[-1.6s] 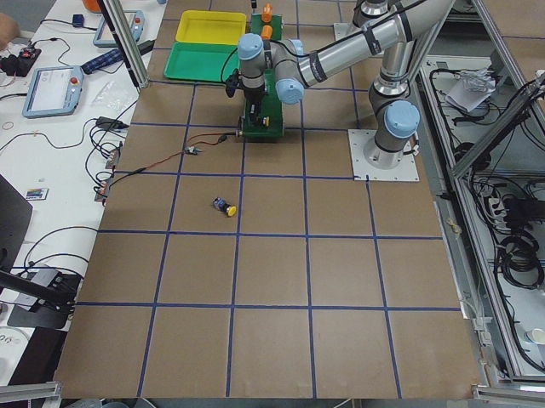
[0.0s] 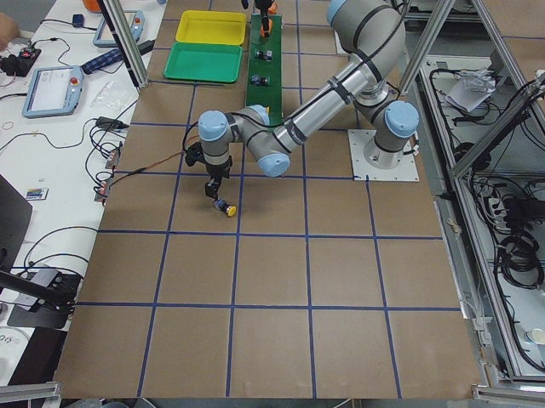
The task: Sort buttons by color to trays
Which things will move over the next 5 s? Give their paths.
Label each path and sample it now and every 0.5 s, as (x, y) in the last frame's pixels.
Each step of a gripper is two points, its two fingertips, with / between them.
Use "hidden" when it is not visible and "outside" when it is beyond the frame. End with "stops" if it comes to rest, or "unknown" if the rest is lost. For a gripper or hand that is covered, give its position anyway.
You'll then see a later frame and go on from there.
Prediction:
yellow push button: (260, 110) (259, 107) (259, 104) (259, 101) (259, 99) hidden hidden (260, 89) (260, 88) (260, 85) (260, 82)
yellow push button: (225, 207) (225, 207) (228, 196) (238, 162) (247, 130) (258, 126) (262, 123) (262, 121) (262, 119) (262, 116) (262, 113)
green push button: (264, 55) (264, 53) (264, 50) (264, 48) (264, 45) (264, 43) hidden hidden hidden hidden (216, 39)
green push button: (260, 81) (260, 78) (261, 76) hidden hidden hidden hidden (261, 62) (261, 61) (261, 58) (261, 56)
orange cylinder: (266, 27) (266, 25) (267, 22) (267, 20) (267, 18) (267, 16) hidden hidden hidden hidden hidden
robot's left gripper: (217, 197)/(227, 178) (212, 210)/(225, 192) (218, 207)/(223, 201) (221, 173)/(224, 166) (240, 136)/(242, 130) (255, 131)/(256, 125) (255, 129)/(257, 123) (252, 124)/(257, 110) (259, 102)/(265, 86) (283, 80)/(285, 64) (283, 78)/(284, 61)
robot's right gripper: (266, 38)/(265, 27) (266, 39)/(265, 28) (266, 39)/(265, 28) (267, 39)/(266, 29) (268, 40)/(266, 29) (269, 41)/(267, 31) (269, 45)/(268, 35) (270, 47)/(268, 37) (267, 44)/(267, 39) (235, 39)/(235, 35) (220, 44)/(219, 40)

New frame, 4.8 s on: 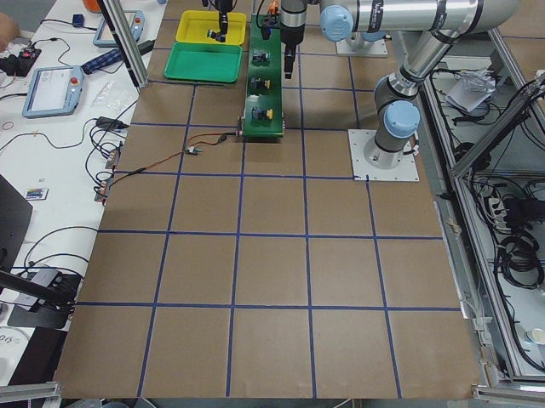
yellow push button: (260, 83) (260, 80) (260, 77) (260, 75) (260, 72) (261, 69) (261, 67) (261, 65) (261, 62) (261, 59) (261, 57)
yellow push button: (262, 114) (262, 110) (262, 107) (263, 104) (263, 101) (263, 98) (263, 95) (263, 92) (263, 89) (263, 87) (263, 84)
green push button: (216, 35) (216, 47) (215, 59) stops
green push button: (261, 57) (261, 54) (261, 52) (261, 49) (261, 46) (261, 44) (261, 42) (261, 40) (255, 37) (236, 35) (219, 34)
robot's left gripper: (287, 79)/(289, 62) (276, 74)/(277, 57) (273, 74)/(274, 57) (272, 75)/(273, 58) (274, 76)/(275, 59) (275, 77)/(276, 60) (275, 77)/(276, 60) (275, 77)/(277, 60) stops
robot's right gripper: (222, 43)/(221, 39) (220, 43)/(218, 36) (231, 34)/(229, 25) (257, 28)/(255, 17) (265, 34)/(264, 23) (264, 36)/(264, 25) (264, 38)/(263, 28) (263, 44)/(263, 34) (263, 44)/(263, 39) (243, 39)/(242, 34) (219, 39)/(219, 34)

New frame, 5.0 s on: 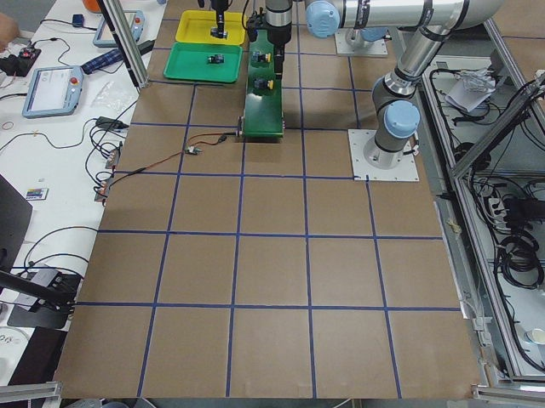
yellow push button: (261, 57) (261, 55) (261, 52) (262, 50) (262, 48) (262, 46) (262, 43) (262, 41) (262, 38) (259, 34) (242, 25)
yellow push button: (263, 84) (263, 81) (264, 78) (264, 75) (264, 73) (264, 70) (264, 68) (264, 65) (264, 63) (264, 61) (264, 58)
green push button: (219, 33) (219, 42) (218, 50) (218, 54) stops
robot's right gripper: (220, 39)/(220, 34) (219, 38)/(219, 29) (231, 28)/(230, 18) (252, 28)/(250, 18) (260, 38)/(258, 27) (261, 39)/(259, 29) (261, 40)/(260, 30) (261, 40)/(260, 30) (262, 43)/(260, 33) (261, 44)/(261, 39) (249, 36)/(249, 32)

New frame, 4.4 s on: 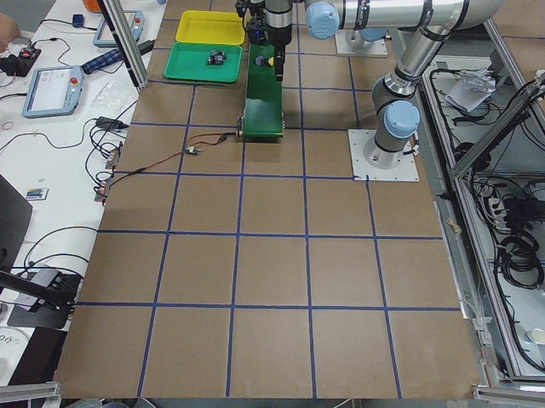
yellow push button: (262, 37) (246, 27) (230, 18) (220, 16) (219, 23) (219, 28) stops
yellow push button: (264, 61) (264, 59) (264, 57) (264, 54) (265, 52) (265, 50) (265, 47) (265, 45) (265, 43) (265, 41) (265, 38)
robot's right gripper: (262, 44)/(260, 37) (255, 39)/(255, 36) (228, 20)/(228, 17) (219, 17)/(218, 13) (222, 14)/(221, 5) (230, 11)/(229, 2) (253, 22)/(252, 13) (263, 32)/(262, 22) (262, 36)/(261, 26) (261, 40)/(259, 30) (261, 44)/(259, 36)

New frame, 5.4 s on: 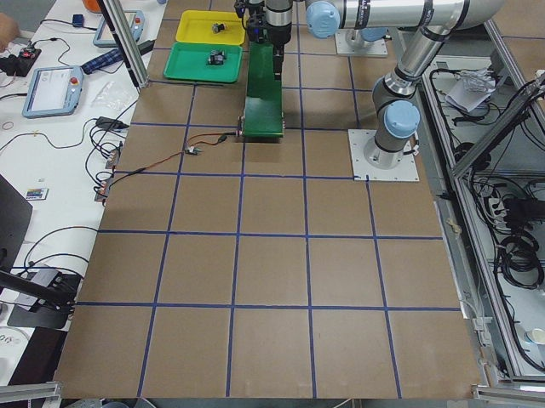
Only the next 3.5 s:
yellow push button: (265, 37) (238, 32) (217, 31) (213, 37) stops
robot's right gripper: (260, 43)/(259, 40) (237, 36)/(237, 32) (214, 32)/(214, 28) (215, 32)/(215, 23) (225, 23)/(224, 13) (237, 11)/(237, 0) outside outside

